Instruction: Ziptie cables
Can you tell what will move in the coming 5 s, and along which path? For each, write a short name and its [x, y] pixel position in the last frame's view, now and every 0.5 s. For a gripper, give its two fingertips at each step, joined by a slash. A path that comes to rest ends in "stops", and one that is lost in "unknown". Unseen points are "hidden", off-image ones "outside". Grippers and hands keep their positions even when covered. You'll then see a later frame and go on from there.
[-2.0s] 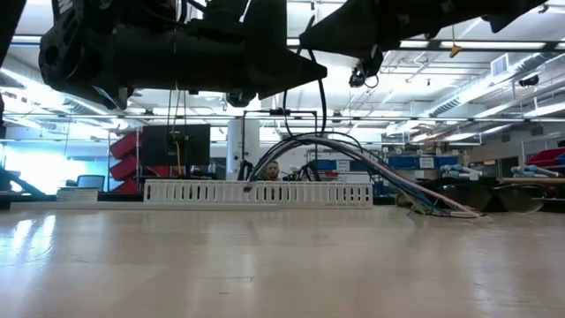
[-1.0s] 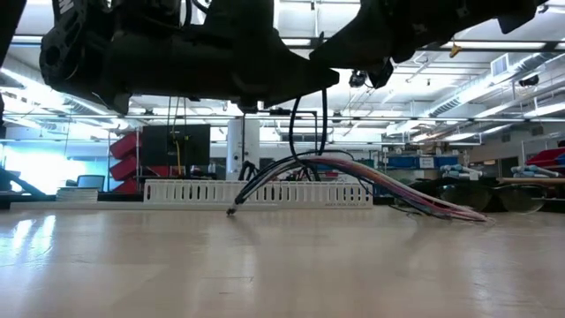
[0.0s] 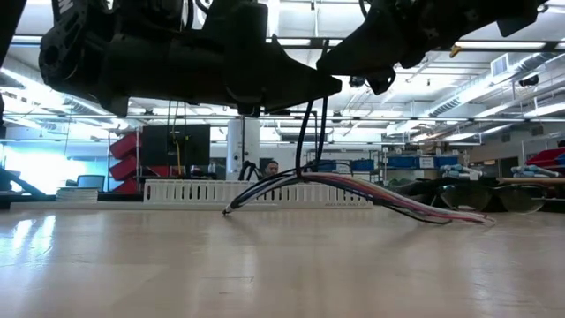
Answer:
multicolored cable bundle: [358, 190] [362, 216] stops
black zip tie: [313, 115] [304, 140] [300, 142] [306, 135] [307, 135] [308, 136] [308, 138] [308, 138] [320, 148] [322, 156] [322, 164]
robot's left gripper: [335, 88]/[341, 84] [336, 89]/[342, 86] [335, 119]/[339, 117] [332, 131]/[336, 130] [334, 120]/[339, 117] [336, 101]/[342, 97] [337, 99]/[342, 95] [337, 99]/[342, 95] [336, 102]/[342, 97] [273, 109]/[279, 103] [260, 181]/[262, 181]
robot's right gripper: [318, 65]/[318, 65] [320, 63]/[320, 63] [343, 82]/[343, 82] [358, 95]/[358, 95] [353, 74]/[352, 76] [340, 55]/[332, 72] [324, 67]/[317, 82] [320, 77]/[319, 80] [326, 91]/[325, 91] [334, 107]/[334, 107] [330, 109]/[330, 109]

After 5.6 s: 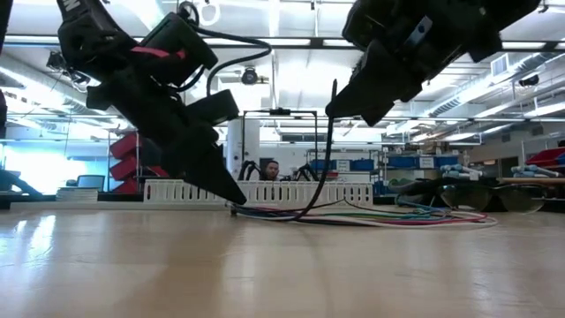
black zip tie: [322, 173] [314, 177] [305, 181] [304, 185] [305, 188] [305, 189] [305, 188] [300, 183] [297, 179] [294, 176] [293, 173]
robot's left gripper: [243, 200]/[244, 203] [238, 205]/[239, 207] [235, 207]/[239, 205] [251, 194]/[262, 183] [234, 180]/[245, 169] [208, 204]/[221, 193] [204, 207]/[217, 197] [213, 213]/[226, 203] [224, 212]/[237, 203] [231, 209]/[242, 207] [257, 216]/[271, 210]
robot's right gripper: [327, 111]/[327, 111] [315, 135]/[315, 135] [307, 136]/[307, 136] [312, 142]/[312, 142] [308, 149]/[308, 149] [308, 150]/[308, 150] [307, 146]/[307, 146] [304, 139]/[304, 139] [301, 133]/[301, 133] [301, 132]/[301, 132] [300, 127]/[300, 127]

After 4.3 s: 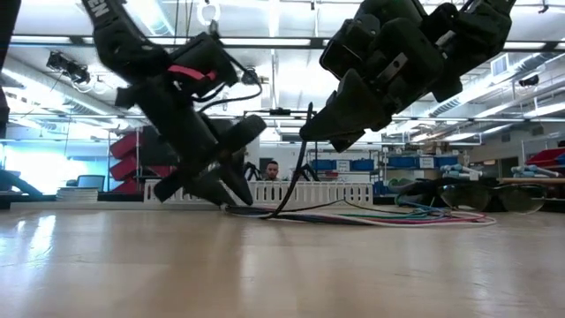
multicolored cable bundle: [358, 216] [358, 216] [358, 216] [358, 216] [358, 212] [354, 198] [350, 182] [349, 180] stops
black zip tie: [294, 177] [294, 174] [293, 172] [292, 170] [300, 161] [302, 135] [302, 106] [303, 100] stops
robot's left gripper: [236, 216]/[248, 210] [244, 220]/[257, 216] [262, 215]/[275, 208] [291, 196]/[291, 196] [313, 163]/[313, 163] [317, 114]/[317, 114] [323, 82]/[323, 82] [327, 69]/[327, 69] stops
robot's right gripper: [301, 131]/[301, 131] [299, 128]/[299, 128] [300, 125]/[300, 125] [299, 125]/[299, 125] [311, 115]/[311, 115] [311, 75]/[311, 75] [313, 60]/[313, 60] [312, 51]/[312, 51] stops

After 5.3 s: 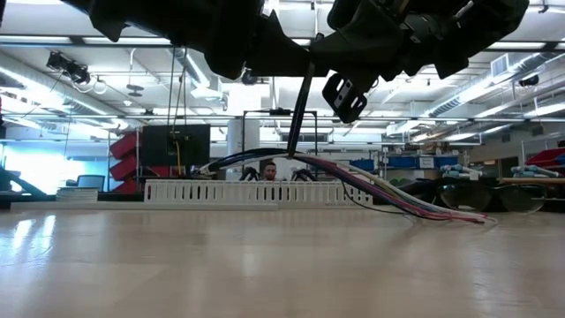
black zip tie: [302, 101] [304, 96] [306, 93] [306, 93] [305, 92] [305, 93] [304, 95] [301, 102] [297, 110] [294, 111] [293, 112]
robot's left gripper: [328, 69]/[328, 69] [329, 69]/[329, 69] [331, 61]/[331, 61] [330, 66]/[330, 66] [334, 55]/[334, 55] [332, 60]/[332, 60] [330, 65]/[330, 65] [327, 73]/[327, 73] [322, 84]/[322, 84] [320, 81]/[320, 81] [316, 88]/[316, 88]
robot's right gripper: [311, 51]/[311, 51] [311, 51]/[311, 51] [315, 46]/[315, 46] [317, 41]/[317, 41] [314, 44]/[314, 44] [314, 46]/[314, 46] [314, 46]/[314, 46] [311, 51]/[311, 51] [310, 52]/[310, 52] [307, 55]/[307, 55] [304, 58]/[304, 58]

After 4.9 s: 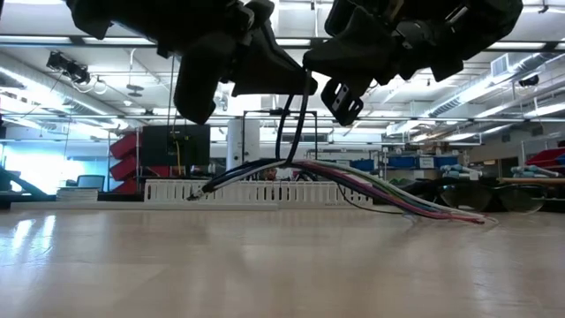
multicolored cable bundle: [342, 181] [343, 179] [348, 190] [348, 192] [348, 193] [350, 189] [350, 188] [348, 188] [348, 202] [350, 205] [353, 194]
black zip tie: [292, 113] [296, 109] [293, 119] [292, 120] [291, 120] [295, 115] [296, 114] [295, 116] [295, 135] [298, 138] [302, 124]
robot's left gripper: [316, 89]/[316, 89] [317, 85]/[317, 85] [315, 90]/[315, 90] [312, 95]/[312, 95] [312, 94]/[312, 94] [317, 90]/[317, 90] [318, 89]/[318, 89] [317, 90]/[317, 90] [316, 118]/[316, 118] [319, 123]/[319, 123] [324, 102]/[324, 102]
robot's right gripper: [305, 58]/[305, 58] [303, 54]/[301, 59] [319, 44]/[305, 78] [327, 49]/[312, 86] [320, 26]/[305, 59] [314, 28]/[303, 52] [310, 37]/[306, 46] [307, 41]/[307, 41] [303, 47]/[303, 47] [309, 25]/[309, 25] [314, 13]/[303, 39]

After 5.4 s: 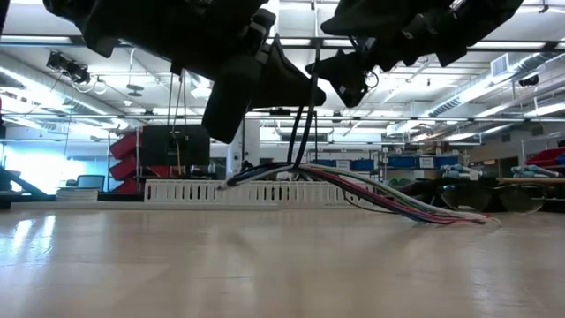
multicolored cable bundle: [356, 185] [358, 183] [360, 183] [361, 184] [357, 183] [353, 184] [353, 185] [358, 202] [360, 206] stops
black zip tie: [305, 112] [306, 109] [307, 110] [307, 111] [305, 113] [301, 119] [298, 124] [301, 138] [302, 139] [302, 136] [302, 134]
robot's left gripper: [324, 98]/[324, 98] [326, 97]/[326, 97] [327, 94]/[327, 94] [328, 95]/[328, 95] [324, 103]/[324, 103] [319, 119]/[319, 119] [312, 131]/[312, 131] [310, 133]/[310, 136] [303, 126]/[304, 136] [308, 83]/[315, 68] [306, 108]/[315, 98]
robot's right gripper: [323, 26]/[307, 65] [316, 37]/[308, 57] [317, 50]/[316, 51] [315, 55]/[315, 55] [310, 57]/[310, 57] [307, 63]/[307, 63] [306, 61]/[306, 61] [317, 67]/[317, 67] [319, 87]/[319, 87] [309, 80]/[309, 80] [312, 65]/[312, 65]

